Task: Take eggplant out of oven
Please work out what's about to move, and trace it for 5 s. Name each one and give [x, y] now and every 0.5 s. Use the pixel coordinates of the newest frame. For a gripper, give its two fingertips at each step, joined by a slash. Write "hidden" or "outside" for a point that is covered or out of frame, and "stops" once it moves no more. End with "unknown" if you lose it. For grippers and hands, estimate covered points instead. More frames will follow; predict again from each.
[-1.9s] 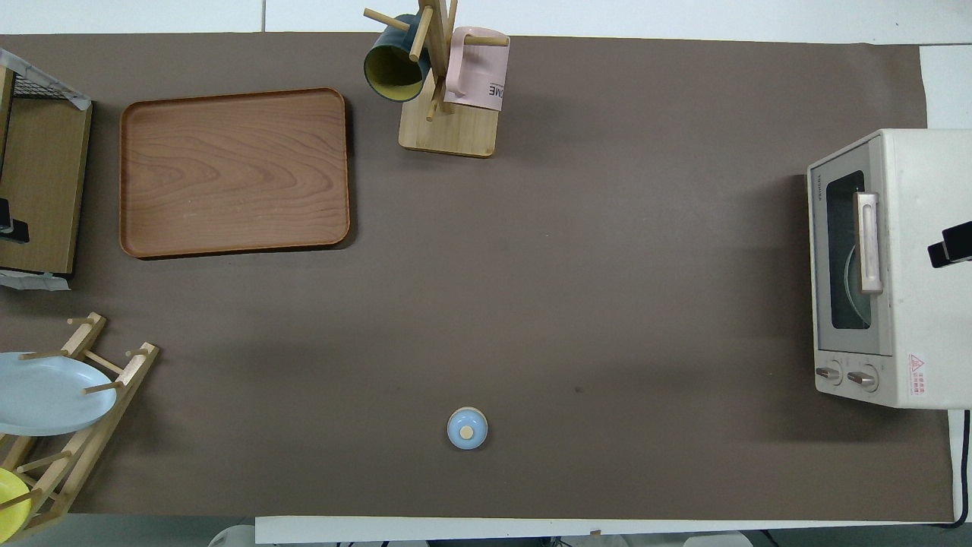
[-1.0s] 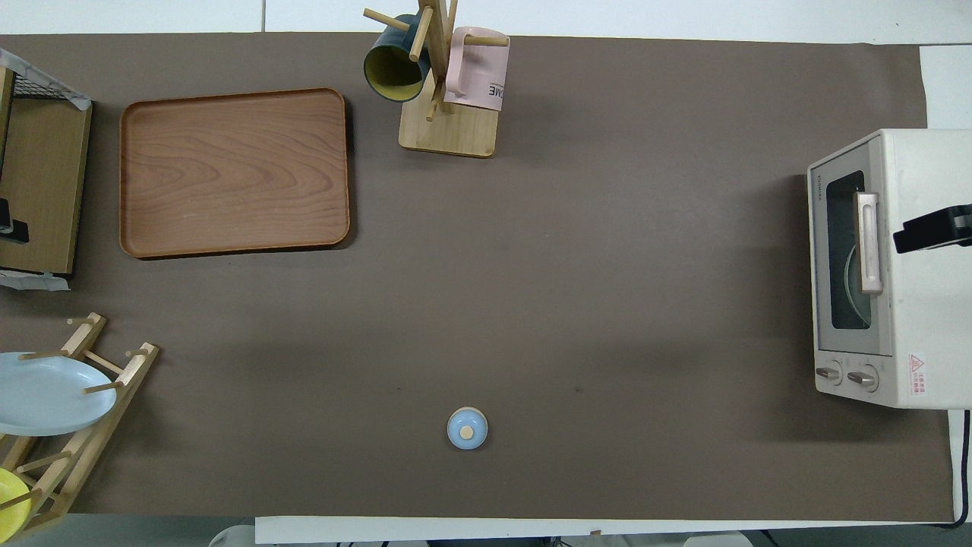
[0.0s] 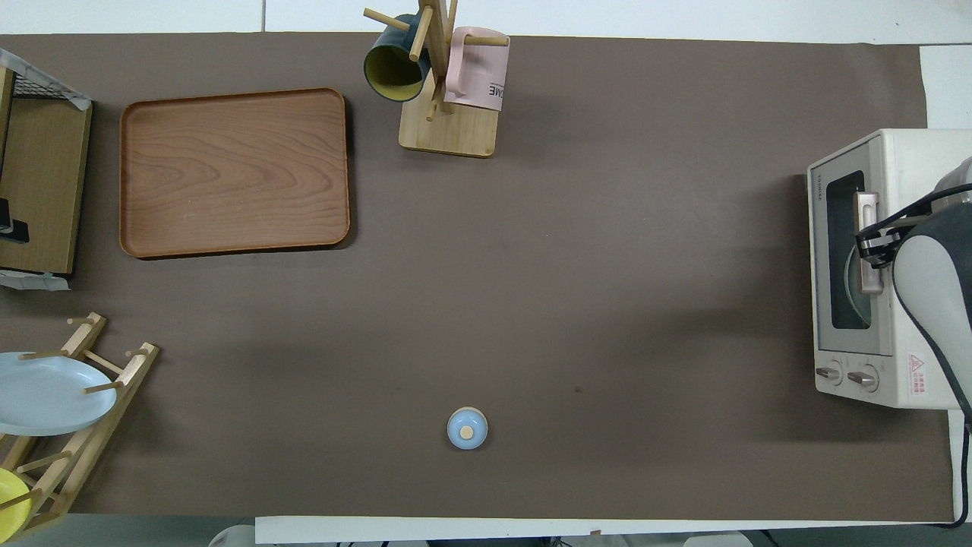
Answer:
oven door with glass window: [847, 248] [834, 248] [766, 258] stops
pale green plate: [837, 284] hidden [837, 284] [837, 284] [830, 284] hidden hidden hidden [451, 281] hidden hidden
dark purple eggplant: hidden hidden [849, 263] [843, 266] hidden hidden [812, 266] hidden [477, 266] hidden hidden
robot's left gripper: [16, 233]/outside [16, 233]/outside [16, 233]/outside [16, 233]/outside [16, 233]/outside [18, 232]/outside [18, 232]/outside [17, 233]/outside outside outside [318, 231]/[266, 275]
robot's right gripper: [875, 261]/[874, 261] [833, 256]/[833, 256] [698, 236]/[698, 236] [690, 228]/[667, 224] [777, 273]/[741, 268] [783, 281]/[752, 282] [773, 282]/[772, 283] [612, 267]/[610, 267] [408, 268]/[406, 268] [446, 240]/[412, 229] [605, 223]/[598, 223]

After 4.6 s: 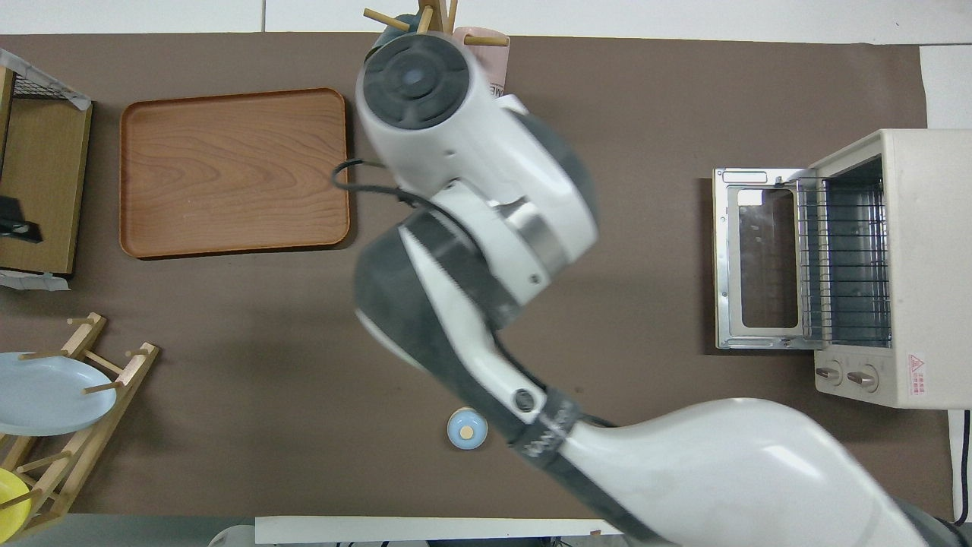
oven door with glass window: [765, 258] [765, 258] [765, 258] [765, 258] [765, 258] [765, 258] [765, 258] [768, 257] [785, 253] [839, 248] [847, 248]
dark purple eggplant: hidden hidden hidden [434, 287] [279, 226] [219, 182] stops
robot's left gripper: [32, 233]/outside [346, 232]/[298, 278] [434, 247]/[398, 287] [431, 267]/[419, 279] [264, 196]/[247, 202] [239, 160]/[201, 160] [186, 162]/[120, 169] [62, 195]/outside stops
robot's right gripper: [481, 229]/[449, 221] [605, 223]/[598, 223] [605, 223]/[599, 223] [636, 231]/[629, 231] [762, 265]/[756, 265] [707, 267]/[702, 267] [682, 274]/[677, 274] [706, 270]/[701, 270] [735, 259]/[730, 261] [851, 259]/[842, 261] [846, 268]/[837, 270]

